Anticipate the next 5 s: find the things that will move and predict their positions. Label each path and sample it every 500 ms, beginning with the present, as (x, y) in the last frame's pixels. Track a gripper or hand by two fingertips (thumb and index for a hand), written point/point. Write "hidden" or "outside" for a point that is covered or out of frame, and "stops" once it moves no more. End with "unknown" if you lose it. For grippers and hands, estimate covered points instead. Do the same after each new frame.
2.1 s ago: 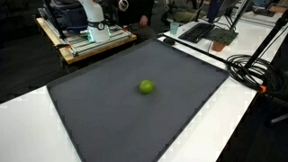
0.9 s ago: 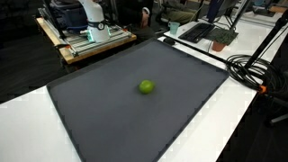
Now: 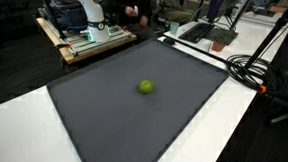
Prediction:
hand on the left: (135, 10)/(135, 14) (135, 14)/(136, 18) (136, 17)/(137, 22) (137, 20)/(137, 24) (137, 24)/(137, 28) (138, 23)/(138, 27) (140, 18)/(140, 23) (140, 17)/(141, 22) (143, 18)/(144, 23) (141, 23)/(141, 28) (139, 25)/(140, 29)
gripper: (153, 7)/(154, 10) (157, 25)/(152, 24) (161, 42)/(151, 39) (162, 47)/(152, 43) (156, 60)/(146, 53) (163, 70)/(151, 63) (161, 72)/(149, 66) (156, 78)/(146, 71) (158, 78)/(147, 71) (160, 80)/(148, 71) (157, 88)/(145, 78)

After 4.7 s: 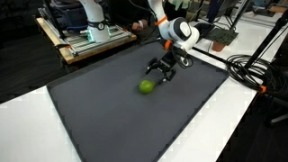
hand on the left: (139, 24)/(140, 29) (139, 25)/(140, 29) (139, 26)/(140, 30) (139, 26)/(140, 30) (139, 24)/(140, 29) (139, 21)/(140, 25) (138, 21)/(139, 25) (136, 17)/(138, 21) (135, 14)/(136, 18) (134, 16)/(136, 20) (135, 18)/(136, 22)
gripper: (159, 84)/(147, 74) (158, 90)/(146, 81) (159, 92)/(146, 82) (155, 92)/(147, 86) (150, 90)/(149, 89) (153, 90)/(147, 85) (161, 88)/(149, 78) (161, 90)/(149, 79) (159, 91)/(148, 80) (160, 87)/(148, 78) (155, 90)/(145, 80)

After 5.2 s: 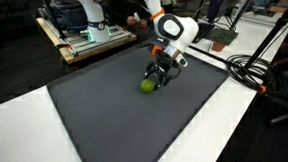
hand on the left: (135, 18)/(137, 22) (136, 16)/(137, 20) (136, 14)/(137, 18) (136, 12)/(137, 16) stops

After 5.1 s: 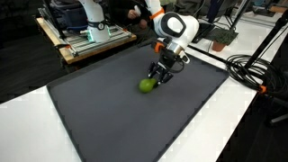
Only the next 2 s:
hand on the left: (136, 12)/(137, 16) (135, 6)/(137, 10) outside outside outside
gripper: (154, 88)/(148, 83) (159, 88)/(148, 79) (166, 79)/(153, 72) (172, 57)/(157, 56) (161, 40)/(151, 41)

